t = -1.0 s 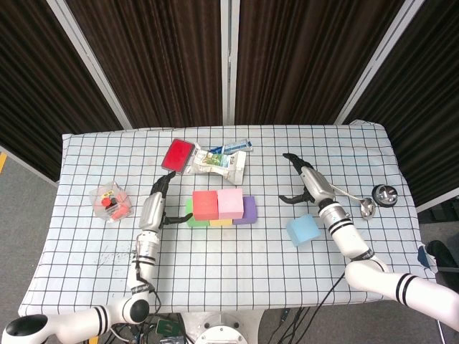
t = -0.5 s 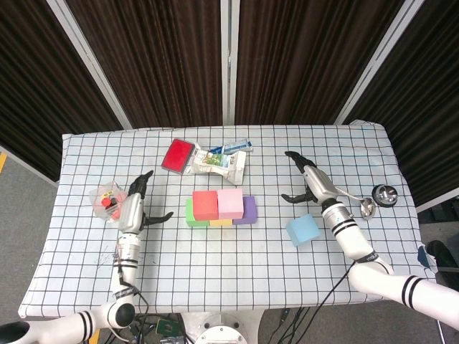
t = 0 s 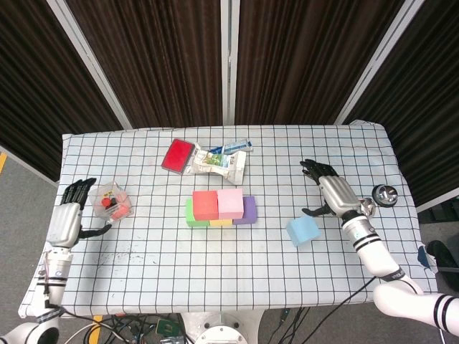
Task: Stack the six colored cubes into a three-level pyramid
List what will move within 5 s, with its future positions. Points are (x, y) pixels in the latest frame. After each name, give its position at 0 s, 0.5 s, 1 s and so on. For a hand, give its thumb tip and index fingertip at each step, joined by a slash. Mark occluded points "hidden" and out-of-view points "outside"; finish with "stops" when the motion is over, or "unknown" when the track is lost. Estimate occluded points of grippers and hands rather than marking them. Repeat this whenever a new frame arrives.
light blue cube: (303, 230) (303, 230) (302, 230) (291, 221) (261, 195) (228, 187) (225, 191) (220, 193) (215, 194) stops
left robot hand: (111, 225)/(96, 179) (87, 246)/(72, 199) (81, 251)/(63, 205) (79, 252)/(60, 206) (80, 254)/(62, 207) (85, 257)/(68, 210) (89, 259)/(74, 212) stops
right robot hand: (302, 209)/(300, 163) (313, 237)/(301, 192) (307, 242)/(291, 200) (294, 234)/(280, 187) (265, 209)/(250, 155) (230, 199)/(216, 146) (224, 204)/(212, 151) (218, 205)/(205, 153) (213, 206)/(200, 153) (212, 205)/(201, 152) (212, 206)/(205, 153)

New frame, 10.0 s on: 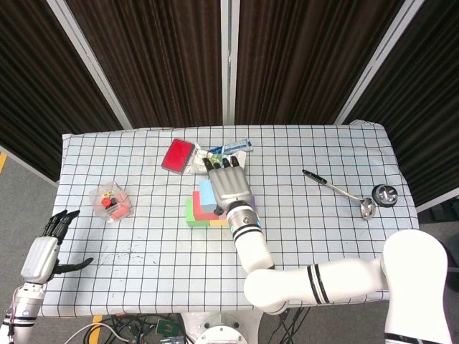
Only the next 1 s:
left robot hand: (93, 258)/(80, 211) (91, 253)/(80, 204) (95, 253)/(88, 204)
right robot hand: (214, 211)/(204, 158) (273, 201)/(268, 140) (346, 226)/(360, 170)

